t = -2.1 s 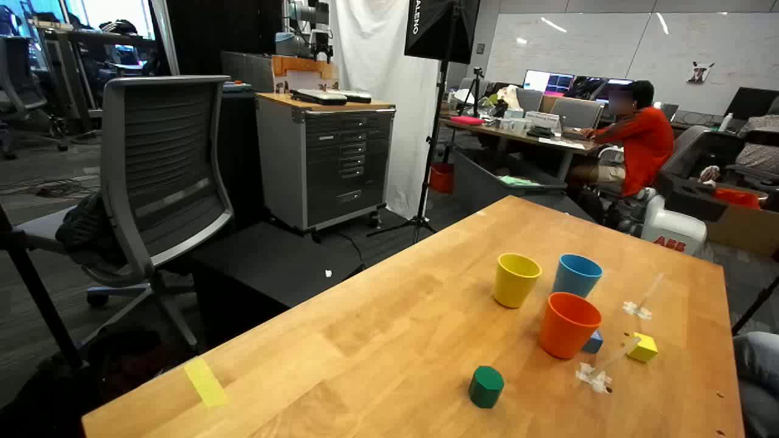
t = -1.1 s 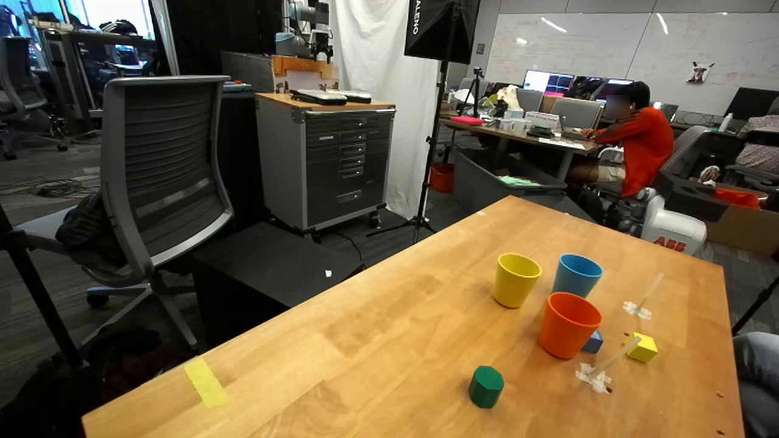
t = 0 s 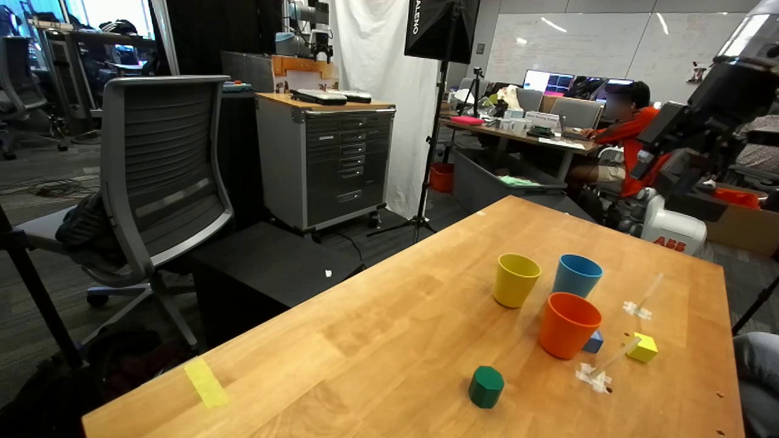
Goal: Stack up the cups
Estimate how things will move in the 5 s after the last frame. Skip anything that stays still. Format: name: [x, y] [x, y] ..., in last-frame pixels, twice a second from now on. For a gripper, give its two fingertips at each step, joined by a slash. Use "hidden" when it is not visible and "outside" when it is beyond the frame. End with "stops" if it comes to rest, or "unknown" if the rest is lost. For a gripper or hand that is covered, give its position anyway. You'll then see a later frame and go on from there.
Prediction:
blue cup: [576, 279] [576, 279] [576, 279] [576, 279] [576, 279] [576, 279] [576, 279] [568, 277] [570, 265] [576, 237] [571, 199]
gripper: [676, 194]/[638, 180] [655, 214]/[612, 204] [643, 233]/[600, 225] [633, 248]/[590, 241] [631, 262]/[589, 257] [618, 269]/[577, 264] [601, 275]/[574, 271] [587, 274]/[584, 273] [586, 272]/[583, 271] [601, 231]/[599, 231] [594, 192]/[592, 191]

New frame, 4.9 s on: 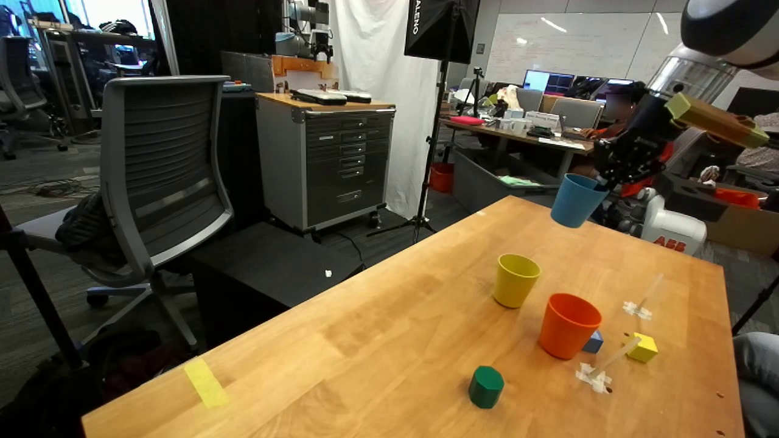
blue cup: [577, 201] [556, 194] [546, 210] [541, 238] [532, 242] [530, 248] [527, 256] [524, 263] [521, 271] stops
gripper: [599, 199]/[597, 199] [576, 190]/[574, 189] [568, 208]/[566, 207] [561, 235]/[560, 235] [552, 240]/[550, 239] [548, 245]/[546, 244] [548, 256]/[546, 255] [556, 262]/[539, 259] [566, 257]/[529, 250] [575, 234]/[540, 226] [601, 227]/[567, 218]

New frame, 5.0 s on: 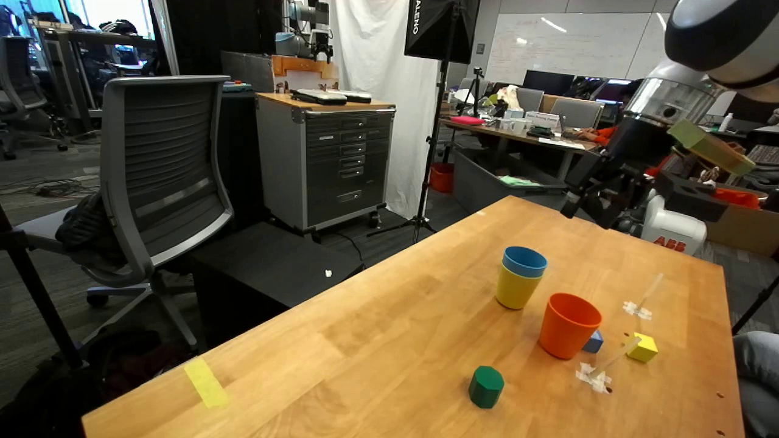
orange cup: [568, 325] [568, 325] [568, 325] [568, 325] [568, 325] [568, 325] [568, 323] [568, 322] [566, 320] [562, 313] [563, 288]
gripper: [601, 227]/[567, 218] [621, 258]/[591, 255] [633, 284]/[609, 294] [621, 292]/[598, 305] [618, 300]/[595, 314] [616, 304]/[592, 317] [607, 299]/[582, 311] [593, 308]/[579, 314] [580, 313]/[578, 314] [577, 310]/[575, 311] [573, 283]/[572, 284]

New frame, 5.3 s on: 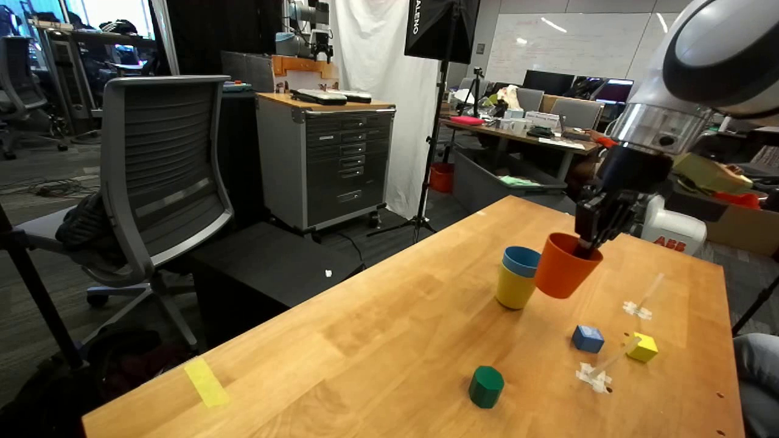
orange cup: [566, 265] [556, 250] [547, 235] [537, 221] [530, 229] [529, 231] [535, 231] [546, 239] [537, 247] [518, 258] [519, 259]
gripper: [581, 261]/[579, 262] [585, 217]/[583, 217] [573, 207]/[571, 206] [557, 223]/[555, 223] [548, 234]/[546, 233] [546, 233]/[543, 232] [553, 233]/[550, 233] [567, 241]/[565, 240] [567, 245]/[564, 244] [575, 253]/[551, 247] [586, 245]/[548, 235]

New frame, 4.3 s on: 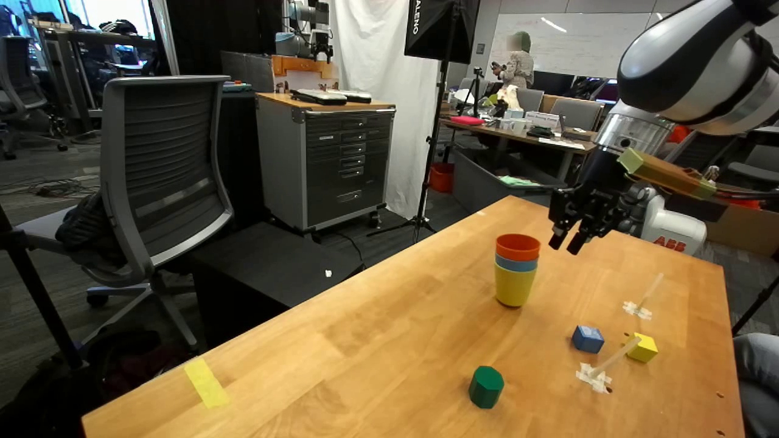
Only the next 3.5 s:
gripper: [571, 253]/[555, 249] [583, 249]/[547, 240] [593, 232]/[559, 223] [616, 217]/[589, 209] [634, 234]/[618, 233] [654, 251]/[649, 259] stops

